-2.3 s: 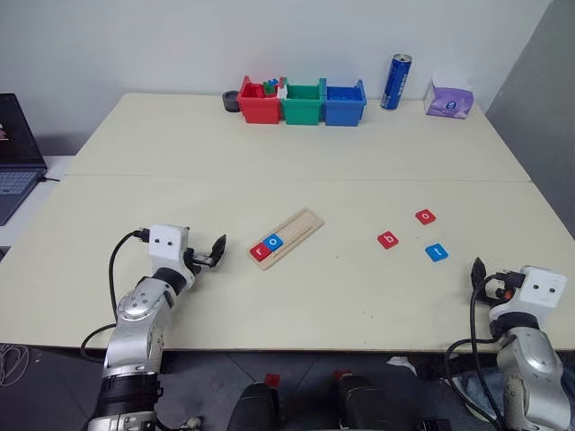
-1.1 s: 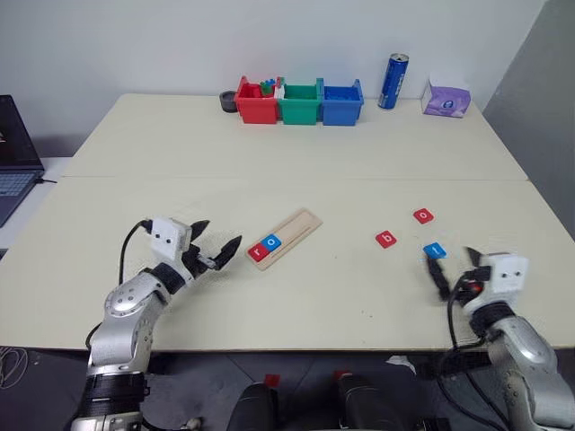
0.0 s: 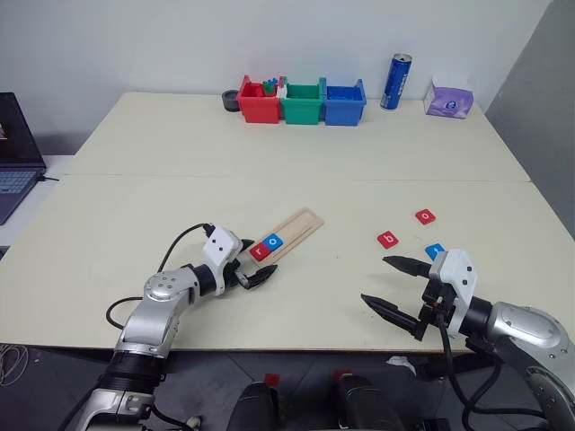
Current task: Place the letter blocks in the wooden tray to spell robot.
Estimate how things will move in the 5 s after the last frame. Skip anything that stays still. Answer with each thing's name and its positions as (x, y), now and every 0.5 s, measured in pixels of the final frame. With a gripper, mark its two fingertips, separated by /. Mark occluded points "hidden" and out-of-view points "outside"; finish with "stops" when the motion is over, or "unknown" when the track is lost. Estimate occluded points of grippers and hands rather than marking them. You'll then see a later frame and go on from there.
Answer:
wooden tray: (286, 239) (288, 238) (290, 238) (310, 254) (335, 273) (340, 278) (341, 283) stops
red letter r block: (260, 251) (262, 251) (265, 250) (281, 259) (302, 271) (306, 275) stops
blue letter o block: (272, 242) (275, 242) (279, 241) (296, 254) (319, 270) (323, 275) stops
red letter b block: (387, 240) (387, 240) (387, 240) (387, 240) (387, 240) (387, 240) (387, 240) (387, 240) (387, 240) (387, 240) (401, 245)
left gripper: (255, 241)/(278, 265) (257, 241)/(279, 264) (260, 241)/(280, 262) (279, 249)/(292, 275) (304, 260)/(307, 291) (309, 261)/(310, 295) (311, 264)/(310, 302) (291, 254)/(293, 292) (273, 252)/(276, 290) (269, 260)/(272, 300) (270, 264)/(272, 305)
right gripper: (360, 295)/(382, 259) (355, 294)/(376, 257) (349, 293)/(369, 254) (362, 305)/(382, 265) (377, 319)/(396, 276) (376, 318)/(395, 275) (376, 323)/(394, 279) (378, 296)/(402, 262) (374, 262)/(402, 240) (372, 247)/(397, 232) (392, 251)/(411, 239)

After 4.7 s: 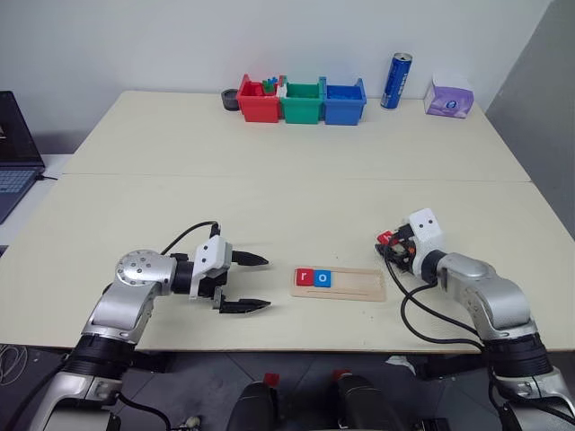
red letter b block: (387, 240) (411, 248) (420, 285) (422, 286) (422, 286) (422, 286) (418, 283) (362, 273) (347, 276) (344, 277) (341, 278)
left gripper: (269, 262)/(271, 303) (270, 265)/(272, 306) (278, 266)/(276, 309) (278, 267)/(277, 310) (282, 268)/(281, 311) (283, 268)/(282, 311) (279, 269)/(279, 312) (275, 269)/(276, 311) (273, 270)/(274, 312) stops
right gripper: (376, 245)/(396, 232) (402, 254)/(421, 244) (412, 293)/(431, 283) (415, 250)/(451, 245) (411, 310)/(425, 272) (411, 300)/(420, 271) (402, 290)/(403, 274) (345, 280)/(349, 263) (332, 284)/(334, 266) (330, 286)/(332, 264) (344, 283)/(358, 250)

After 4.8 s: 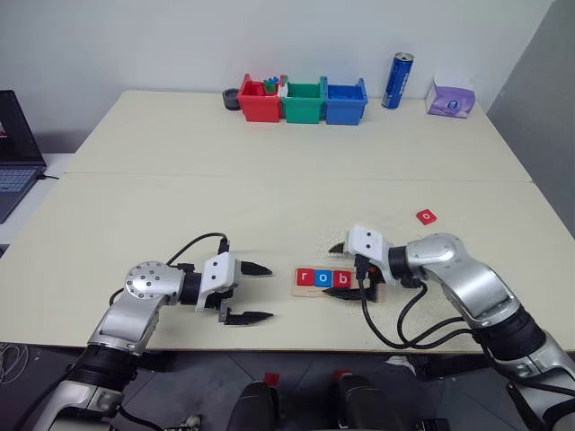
red letter o block: (425, 216) (425, 216) (425, 216) (425, 216) (423, 235) (421, 267) (419, 292) (419, 292) (419, 292) (408, 287) (379, 281)
right gripper: (322, 291)/(328, 251) (377, 271)/(403, 248) (404, 233)/(434, 219) (409, 216)/(433, 206) (406, 234)/(431, 225) (400, 259)/(429, 252) (398, 270)/(431, 265) (411, 299)/(433, 273) (411, 312)/(421, 277) (399, 299)/(403, 275) (369, 290)/(372, 271)

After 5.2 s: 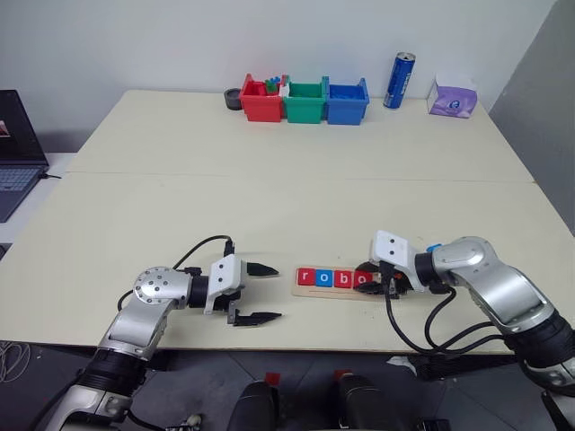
red letter o block: (363, 279) (362, 277) (358, 279) (358, 279) (358, 279) (359, 279) (362, 280) (360, 280) (359, 280) (352, 280) (348, 280)
right gripper: (353, 287)/(356, 268) (352, 286)/(354, 267) (349, 295)/(352, 260) (347, 291)/(350, 263) (345, 280)/(347, 267) (345, 275)/(348, 270) (346, 272)/(348, 265) (372, 281)/(374, 265) (372, 276)/(374, 271) (370, 268)/(373, 262) (403, 237)/(420, 223)

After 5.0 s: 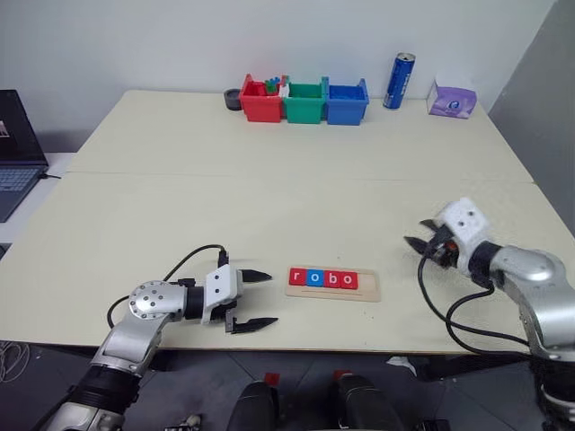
blue letter t block: hidden (436, 252) (431, 254) (411, 287) (413, 288) (413, 288) (410, 287) (392, 283) (367, 282) stops
right gripper: (403, 237)/(420, 223) (420, 256)/(447, 242) (421, 259)/(442, 249) (403, 295)/(422, 282) (401, 276)/(432, 262) (400, 302)/(417, 269) (403, 302)/(410, 272) (389, 293)/(393, 274) (366, 292)/(367, 272) stops

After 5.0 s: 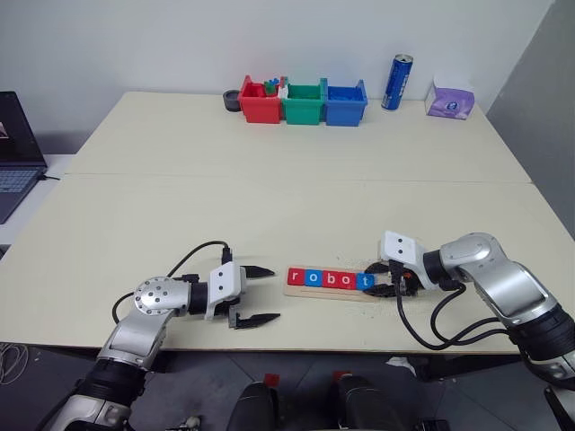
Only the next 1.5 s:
left gripper: (275, 273)/(280, 314) (276, 273)/(281, 314) (266, 275)/(276, 313) (255, 246)/(264, 286)
right gripper: (362, 291)/(364, 271) (364, 286)/(367, 251) (376, 285)/(396, 253) (381, 304)/(389, 260)

